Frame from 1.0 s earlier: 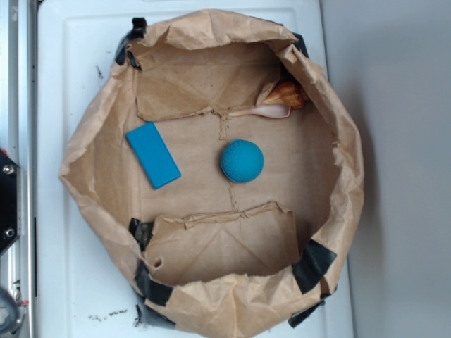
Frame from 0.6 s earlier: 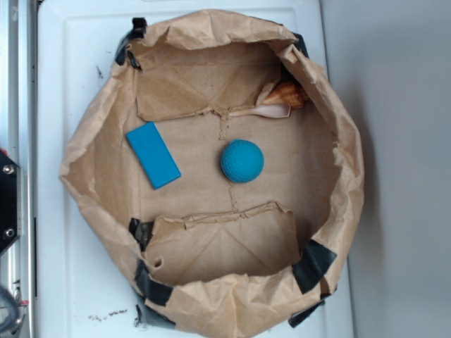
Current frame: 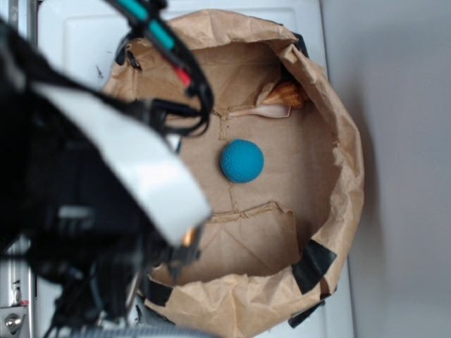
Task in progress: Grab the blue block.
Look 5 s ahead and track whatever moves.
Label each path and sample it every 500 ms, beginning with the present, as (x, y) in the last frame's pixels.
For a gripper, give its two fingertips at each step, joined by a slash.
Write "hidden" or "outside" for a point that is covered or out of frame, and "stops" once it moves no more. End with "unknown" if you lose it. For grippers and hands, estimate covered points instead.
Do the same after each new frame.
black robot gripper: (88, 222)/(148, 229) (152, 128)/(212, 131) (163, 125)/(223, 127) (200, 108)/(257, 110) (178, 104)/(234, 104) (124, 129)/(180, 124) (117, 132)/(173, 125) (117, 132)/(173, 125) (121, 145)/(173, 136) (126, 158)/(173, 146) (139, 159)/(168, 149)

